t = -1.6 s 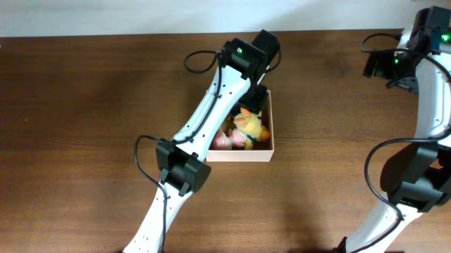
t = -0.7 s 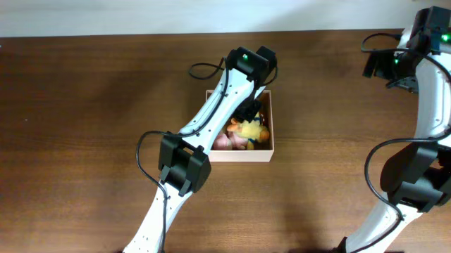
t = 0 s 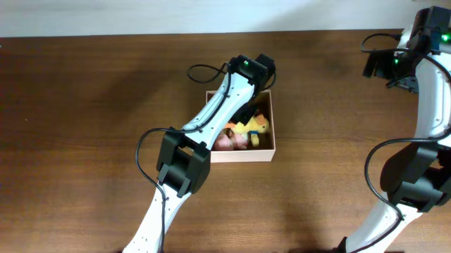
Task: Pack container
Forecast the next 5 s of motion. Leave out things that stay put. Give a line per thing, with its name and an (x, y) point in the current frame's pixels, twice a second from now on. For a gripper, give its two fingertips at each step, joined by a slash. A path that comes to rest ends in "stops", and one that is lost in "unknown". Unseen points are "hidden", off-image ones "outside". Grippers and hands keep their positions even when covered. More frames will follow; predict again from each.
robot's left gripper: (227, 119)/(230, 120) (227, 117)/(230, 119) (219, 108)/(235, 120) (217, 106)/(237, 120) (222, 108)/(234, 117) (229, 107)/(231, 108) (229, 108)/(229, 108) (233, 91)/(234, 91) (175, 38)/(206, 46) (143, 36)/(184, 43) (142, 35)/(183, 42)

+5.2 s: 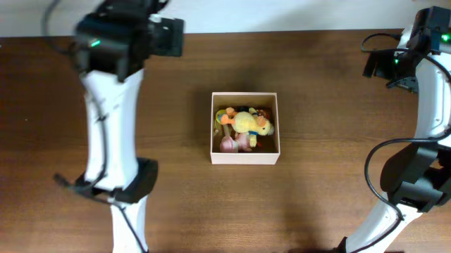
robot's left gripper: (125, 29)/(171, 35) (39, 2)/outside (42, 54)/(92, 39) (72, 121)/(115, 109) (84, 150)/(124, 140) (94, 159)/(132, 150) (94, 169)/(130, 158) stops
robot's right gripper: (365, 72)/(399, 83) (365, 72)/(399, 83) (365, 72)/(399, 83) (365, 72)/(399, 83) (365, 72)/(399, 83) (365, 72)/(399, 83) (365, 72)/(399, 83) (365, 72)/(399, 83) (365, 72)/(399, 83) (360, 79)/(393, 89) (310, 59)/(347, 59)

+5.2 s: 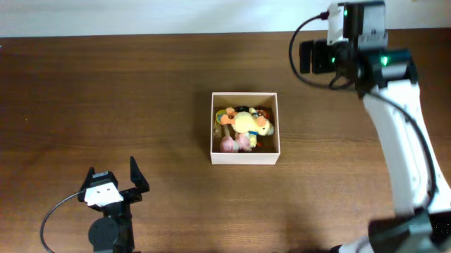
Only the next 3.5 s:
robot's right gripper: (300, 54)/(338, 48) (316, 98)/(356, 92) (317, 140)/(356, 133) (309, 160)/(346, 152) stops

